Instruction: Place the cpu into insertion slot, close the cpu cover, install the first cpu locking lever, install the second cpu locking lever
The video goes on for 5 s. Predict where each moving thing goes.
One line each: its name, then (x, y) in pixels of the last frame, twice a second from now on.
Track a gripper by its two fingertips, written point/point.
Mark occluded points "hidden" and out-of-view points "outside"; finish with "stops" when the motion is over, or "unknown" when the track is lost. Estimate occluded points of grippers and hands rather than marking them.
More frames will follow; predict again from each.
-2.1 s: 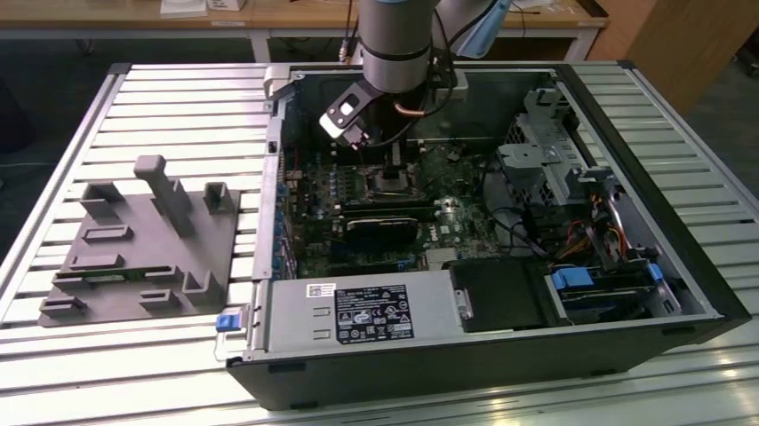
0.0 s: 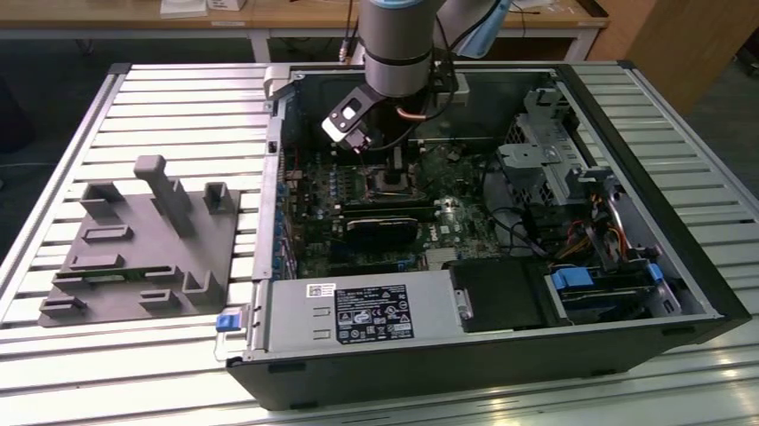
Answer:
gripper: (394, 187)/(394, 186) (394, 187)/(394, 187) (393, 188)/(393, 187) (393, 188)/(393, 188) (393, 188)/(393, 188) (394, 185)/(394, 185) (394, 180)/(394, 180) (395, 175)/(395, 174) (396, 168)/(396, 168) stops

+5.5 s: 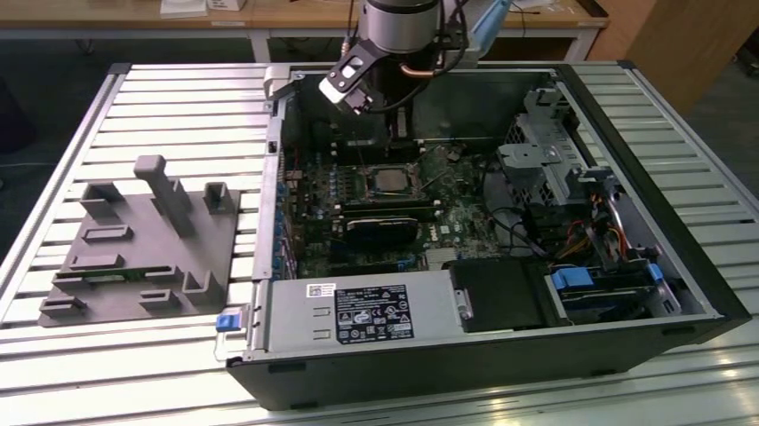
gripper: (397, 164)/(397, 163) (397, 162)/(397, 162) (397, 160)/(397, 159) (397, 158)/(397, 158) (398, 158)/(398, 158) (404, 158)/(404, 157) (413, 157)/(413, 157) (422, 157)/(422, 156) (432, 156)/(432, 156) (441, 156)/(441, 155) (449, 155)/(449, 155)

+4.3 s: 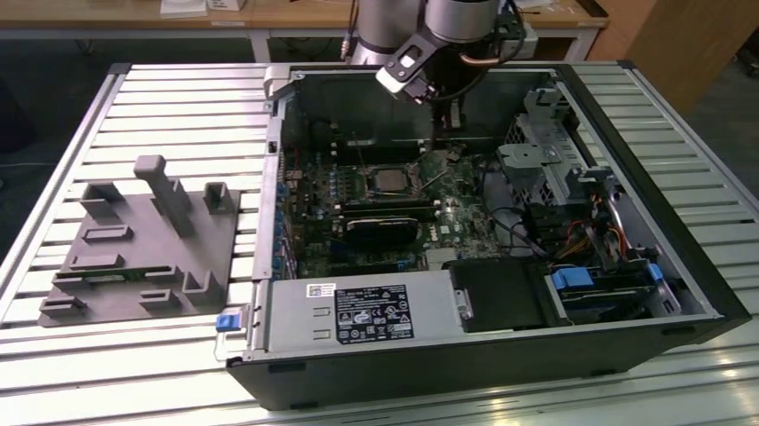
gripper: (437, 156)/(437, 156) (446, 155)/(446, 155) (454, 155)/(454, 155) (458, 157)/(458, 157) (458, 161)/(458, 161) (456, 165)/(456, 165) (454, 168)/(454, 168) (454, 169)/(454, 169) (453, 169)/(453, 169) (449, 169)/(449, 169) (443, 170)/(443, 169)

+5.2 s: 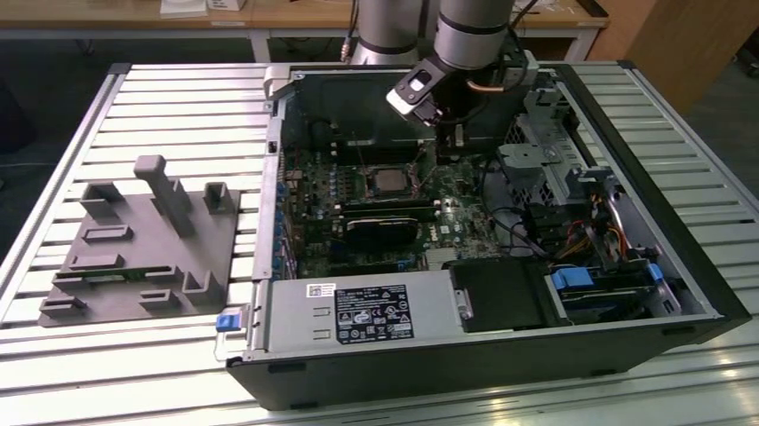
metal cpu cover: (422, 167) (417, 166) (407, 167) (397, 171) (391, 179) stops
gripper: (441, 170)/(441, 169) (434, 170)/(433, 170) (424, 171)/(424, 170) (417, 171)/(417, 171) (408, 172)/(408, 171) (403, 173)/(403, 173) (400, 176)/(400, 175) (398, 179)/(398, 178) stops

